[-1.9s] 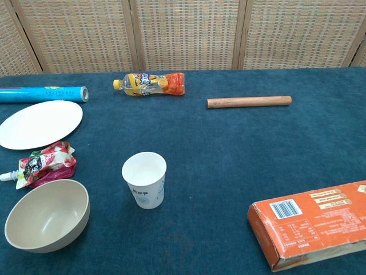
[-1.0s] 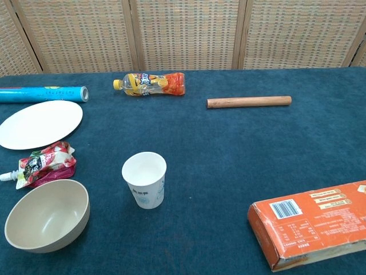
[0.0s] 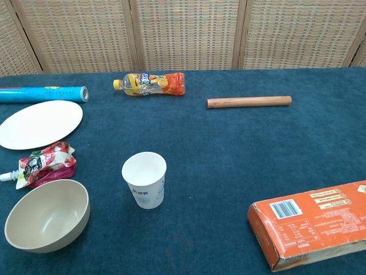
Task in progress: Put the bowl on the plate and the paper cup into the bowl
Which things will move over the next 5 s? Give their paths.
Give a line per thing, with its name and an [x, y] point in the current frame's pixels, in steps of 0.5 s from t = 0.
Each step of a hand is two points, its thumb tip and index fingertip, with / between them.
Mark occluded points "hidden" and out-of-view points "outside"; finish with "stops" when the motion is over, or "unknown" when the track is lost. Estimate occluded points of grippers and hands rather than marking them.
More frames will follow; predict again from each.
beige bowl: [47, 216] [47, 216] [47, 216] [47, 216] [41, 200] [24, 163] [16, 118] [16, 95] [25, 95] [29, 104] [38, 111]
five-fingered robot hand: outside [0, 225]/[0, 196] [0, 231]/[7, 210] [2, 236]/[16, 215] [12, 231]/[11, 221] [3, 196]/[2, 185] [0, 147]/[0, 134] [2, 120]/[0, 107] [15, 115]/[10, 108] [21, 122]/[16, 115] [29, 128]/[25, 122]

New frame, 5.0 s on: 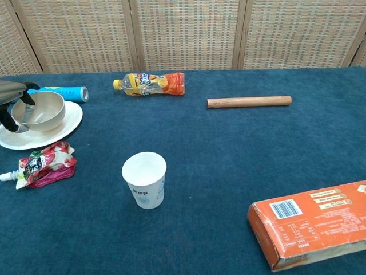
white paper cup: [145, 180] [145, 180] [145, 180] [145, 180] [145, 180] [145, 180] [145, 180] [144, 180] [139, 166] [102, 120] [46, 88]
five-fingered robot hand: [29, 128]/[25, 122] [32, 131]/[29, 123] [30, 124]/[41, 101] [39, 93]/[54, 64] [106, 120]/[125, 96] [137, 164]/[157, 143] [104, 171]/[122, 153] [118, 183]/[126, 170] [124, 181]/[123, 173] [92, 139]/[86, 134] [39, 105]/[32, 100]

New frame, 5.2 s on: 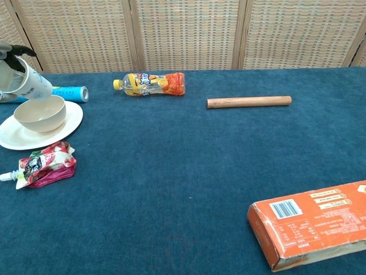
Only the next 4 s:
white paper cup: [23, 80] [8, 83] [15, 94] [25, 101] [34, 102] [38, 107] stops
five-fingered robot hand: [17, 96]/[10, 92] [1, 99]/[0, 91] [10, 109]/[4, 103] [21, 114]/[19, 105] [21, 113]/[31, 90] [20, 110]/[34, 84] [24, 105]/[37, 78] [23, 102]/[37, 62] [15, 103]/[31, 41]

